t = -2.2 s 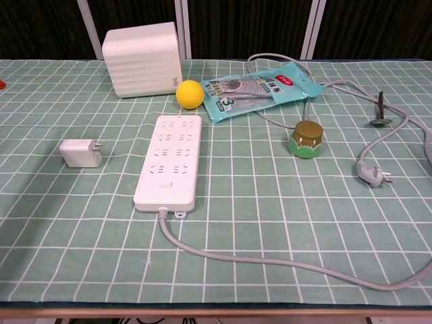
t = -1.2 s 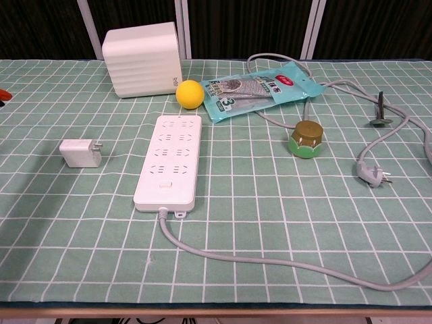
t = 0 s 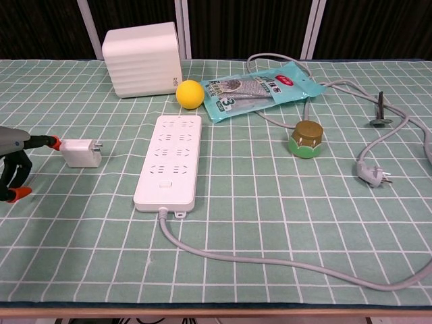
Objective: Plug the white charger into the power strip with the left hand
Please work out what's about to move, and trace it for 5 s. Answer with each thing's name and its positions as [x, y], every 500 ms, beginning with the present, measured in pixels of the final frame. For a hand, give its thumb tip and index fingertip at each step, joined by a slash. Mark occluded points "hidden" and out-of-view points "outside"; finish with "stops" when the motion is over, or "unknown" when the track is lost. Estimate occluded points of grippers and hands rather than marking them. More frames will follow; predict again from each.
white charger: [81, 153] [92, 152] [103, 146] [111, 150] [111, 150] [111, 150] [112, 150] [111, 150] [111, 151] [110, 136] [119, 108]
left robot hand: [31, 190]/[60, 147] [45, 186]/[74, 145] [61, 177]/[90, 134] [73, 176]/[103, 132] [75, 174]/[104, 118] [82, 142]/[100, 108] [97, 153]/[112, 128] [107, 159]/[120, 137] [112, 159]/[122, 143] [111, 142]/[119, 128] [120, 113]/[130, 102]

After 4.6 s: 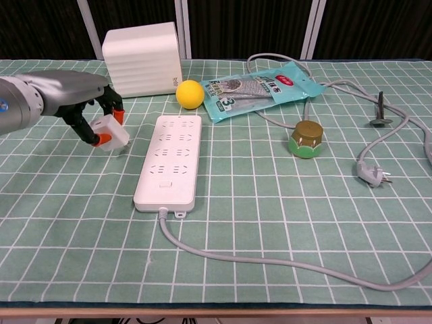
white charger: [109, 132] [121, 102] [140, 103] [150, 110] [154, 115] [157, 118] [160, 122] [160, 124] [159, 125] [161, 126] [162, 128]
left robot hand: [111, 138]/[119, 124] [122, 107]/[133, 96] [141, 109]/[153, 98] [154, 115]/[166, 104] [158, 121]/[170, 109] [161, 124]/[173, 113] [164, 128]/[176, 118] [164, 132]/[175, 121] [164, 136]/[174, 124] [167, 139]/[177, 128] [162, 139]/[183, 114]

